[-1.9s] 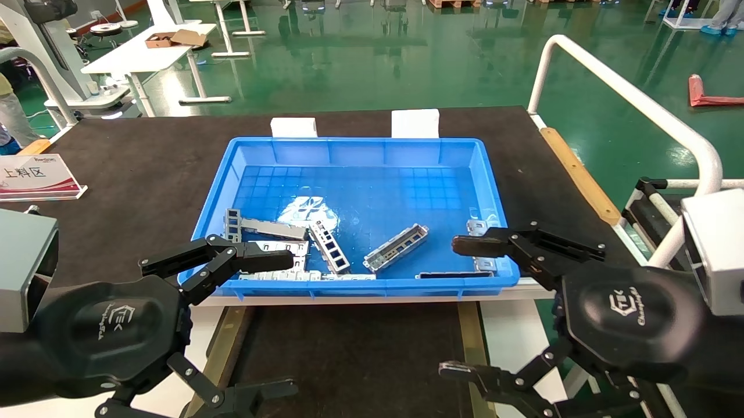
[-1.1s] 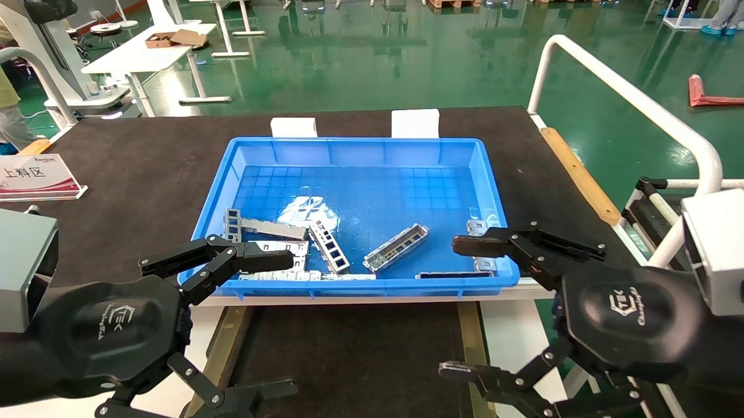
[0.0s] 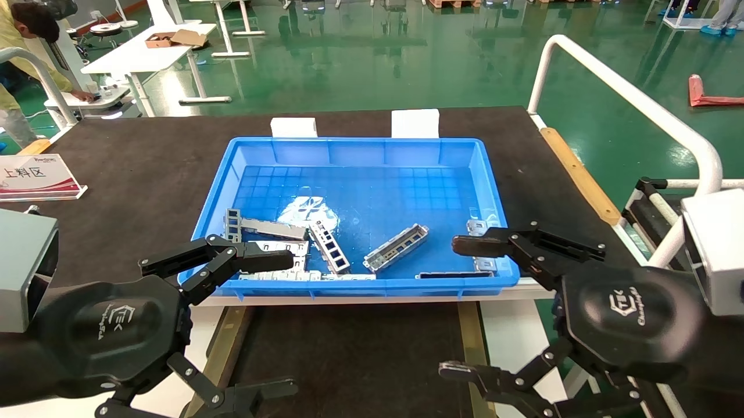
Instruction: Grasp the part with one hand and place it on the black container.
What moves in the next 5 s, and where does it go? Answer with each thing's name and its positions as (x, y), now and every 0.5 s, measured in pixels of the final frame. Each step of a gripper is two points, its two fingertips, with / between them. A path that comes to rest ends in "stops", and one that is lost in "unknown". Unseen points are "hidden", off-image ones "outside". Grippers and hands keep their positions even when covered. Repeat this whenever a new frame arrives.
slotted silver metal part: (396, 247) (396, 247) (396, 247) (396, 247) (396, 247) (396, 247) (396, 247) (396, 247) (394, 244) (387, 237) (392, 210)
robot's left gripper: (284, 367)/(282, 267) (303, 333)/(295, 249) (358, 257)/(338, 201) (390, 228)/(367, 186) (403, 241)/(380, 204) (402, 245)/(379, 210) (400, 249)/(377, 215) (399, 251)/(376, 219) (396, 248)/(378, 225) (389, 241)/(381, 231) (395, 213)/(388, 206)
robot's right gripper: (489, 358)/(491, 261) (489, 358)/(491, 261) (489, 358)/(491, 261) (489, 358)/(491, 261) (489, 358)/(491, 261) (489, 358)/(491, 261) (489, 358)/(491, 261) (487, 354)/(489, 263) (477, 338)/(480, 273) (470, 316)/(472, 290) (469, 305)/(470, 299)

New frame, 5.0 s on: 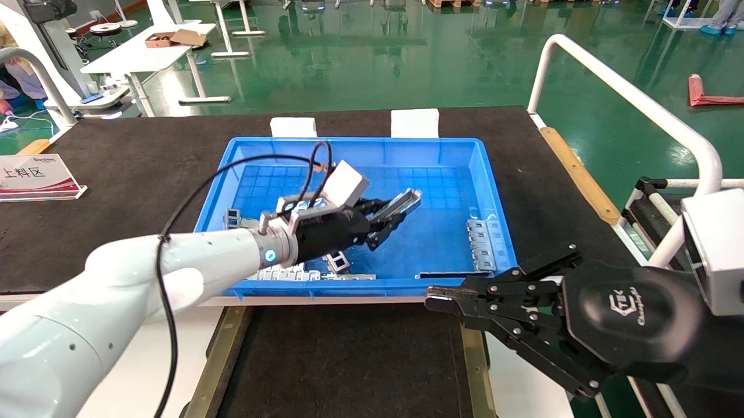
slotted silver metal part: (392, 210) (400, 204) (385, 281) (365, 346) (363, 351) (366, 344) (358, 343) (357, 347) (360, 353) (365, 357) (367, 358)
robot's left gripper: (395, 213)/(388, 206) (402, 204)/(395, 195) (389, 288)/(382, 276) (370, 356)/(362, 346) (360, 362)/(351, 358) (368, 346)/(359, 345) (362, 343)/(354, 343) (359, 346)/(350, 346) (360, 351)/(351, 352) (372, 352)/(359, 350) (375, 367)/(350, 355)
robot's right gripper: (469, 305)/(470, 299) (469, 304)/(470, 300) (469, 304)/(470, 300) (469, 304)/(470, 300) (469, 304)/(470, 300) (469, 304)/(470, 300) (469, 304)/(470, 300) (469, 304)/(470, 300) (469, 305)/(470, 300) (470, 313)/(471, 292) (475, 334)/(478, 276)

